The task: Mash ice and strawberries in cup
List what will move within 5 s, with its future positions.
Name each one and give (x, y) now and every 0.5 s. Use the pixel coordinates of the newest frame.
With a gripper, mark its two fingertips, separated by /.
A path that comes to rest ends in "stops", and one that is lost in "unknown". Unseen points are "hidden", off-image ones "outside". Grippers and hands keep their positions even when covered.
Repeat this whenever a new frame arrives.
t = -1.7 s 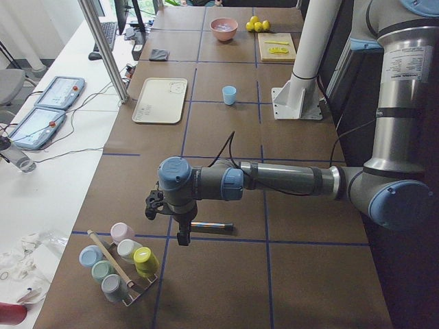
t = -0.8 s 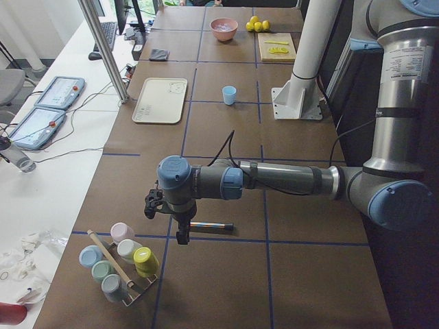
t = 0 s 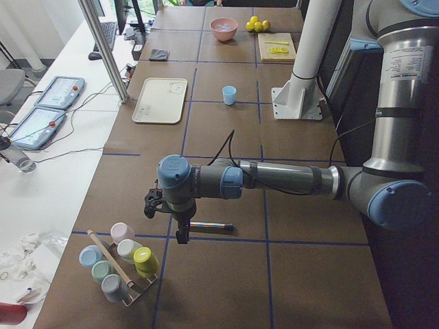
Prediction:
robot's right gripper: (216, 7)/(217, 2) (217, 16)/(216, 10) (218, 22)/(217, 16) (218, 25)/(218, 20) (219, 27)/(219, 23) (220, 29)/(220, 25) stops

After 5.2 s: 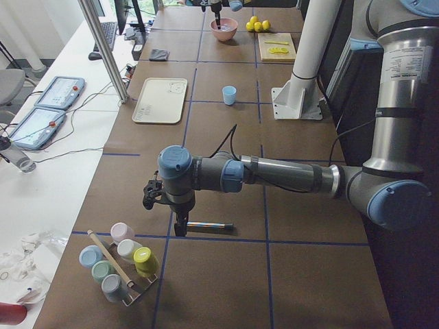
clear ice cube: (219, 29) (219, 29) (219, 28) (216, 26) (210, 20) (210, 35) (212, 55) (216, 69) (222, 78) (228, 88) hidden
robot's right gripper: (220, 31)/(220, 27) (220, 31)/(220, 28) (220, 30)/(220, 28) (219, 29)/(219, 27) (212, 21)/(212, 20) (202, 30)/(202, 28) (206, 53)/(206, 52) (222, 77)/(222, 75) (229, 86)/(229, 84) stops

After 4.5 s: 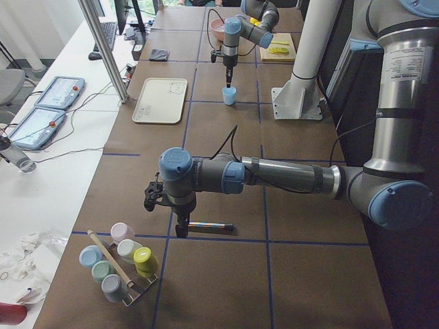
robot's left gripper: (185, 234)/(189, 210) (185, 234)/(189, 210) (185, 234)/(189, 210) (184, 234)/(189, 209) (183, 230)/(187, 206) (182, 226)/(186, 202) (181, 222)/(186, 199) stops
robot's right gripper: (229, 89)/(229, 86) (229, 88)/(229, 86) (228, 89)/(228, 85) (226, 88)/(227, 80) (221, 68)/(222, 61) (214, 44)/(216, 37) (216, 27)/(215, 20) (222, 18)/(219, 11) (222, 21)/(219, 15) (223, 26)/(219, 20) (225, 30)/(221, 25)

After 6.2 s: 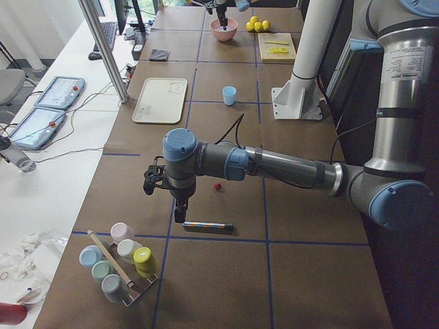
clear ice cube: (225, 29) (225, 29) (225, 29) (225, 29) (225, 29) (225, 29) (225, 29) (225, 29) (225, 26) (223, 34) (222, 51)
robot's right gripper: (226, 32)/(223, 28) (226, 32)/(223, 28) (226, 32)/(223, 29) (226, 32)/(224, 29) (226, 33)/(224, 29) (227, 33)/(224, 29) (226, 33)/(224, 30) (226, 32)/(225, 30) (226, 30)/(225, 29) (222, 25)/(221, 23) (216, 42)/(215, 40)

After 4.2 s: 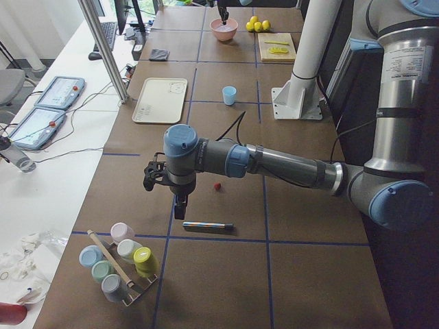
clear ice cube: (224, 25) (223, 41) (221, 58) (221, 74) (226, 86) (227, 88) (228, 89) (229, 90) hidden hidden hidden
robot's right gripper: (225, 27)/(224, 25) (218, 28)/(217, 27) (216, 53)/(216, 52) (222, 76)/(222, 74) (227, 89)/(227, 87) (229, 91)/(229, 89) (230, 92)/(230, 89) (230, 91)/(230, 89) (230, 92)/(231, 88) (229, 92)/(232, 83) (230, 83)/(232, 74)

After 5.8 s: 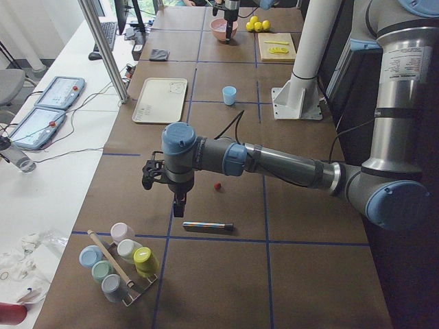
robot's left gripper: (180, 215)/(184, 191) (180, 211)/(183, 187) (180, 208)/(183, 184) (181, 206)/(184, 183) (181, 206)/(184, 183) (180, 205)/(184, 182) stops
robot's right gripper: (228, 45)/(229, 38) (228, 33)/(229, 26) (229, 26)/(230, 21) (228, 26)/(230, 21) (227, 27)/(228, 22) (228, 28)/(229, 23) (228, 29)/(229, 25) stops

